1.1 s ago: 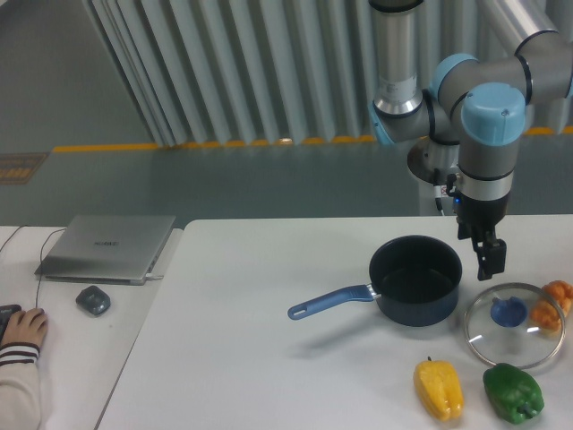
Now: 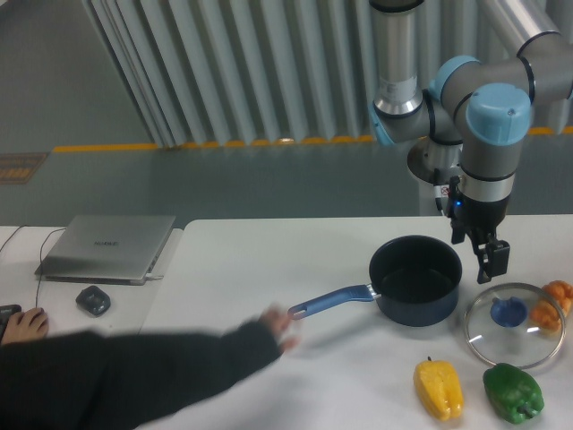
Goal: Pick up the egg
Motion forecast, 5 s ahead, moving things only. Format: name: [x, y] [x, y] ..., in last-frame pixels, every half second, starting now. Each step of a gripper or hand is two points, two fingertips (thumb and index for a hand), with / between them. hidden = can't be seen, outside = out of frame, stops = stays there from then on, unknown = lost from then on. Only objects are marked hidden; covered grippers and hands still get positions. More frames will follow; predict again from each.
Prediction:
dark blue saucepan with blue handle: [403, 282] [403, 282] [385, 285] [376, 285] [367, 286] [378, 288] [379, 282] [377, 280] [374, 279] stops
robot gripper: [483, 282]/[501, 272] [491, 289]/[510, 279] [522, 298]/[538, 288] outside outside outside outside outside outside outside outside
hand on the right: [285, 310]/[299, 321] [339, 287]/[346, 313] [327, 289]/[333, 311] [318, 308]/[331, 318] [308, 327]/[329, 325] [317, 341]/[340, 331] [320, 335]/[341, 327] [319, 333]/[339, 324] [318, 331]/[338, 322] [320, 328]/[339, 319] [322, 328]/[340, 319]

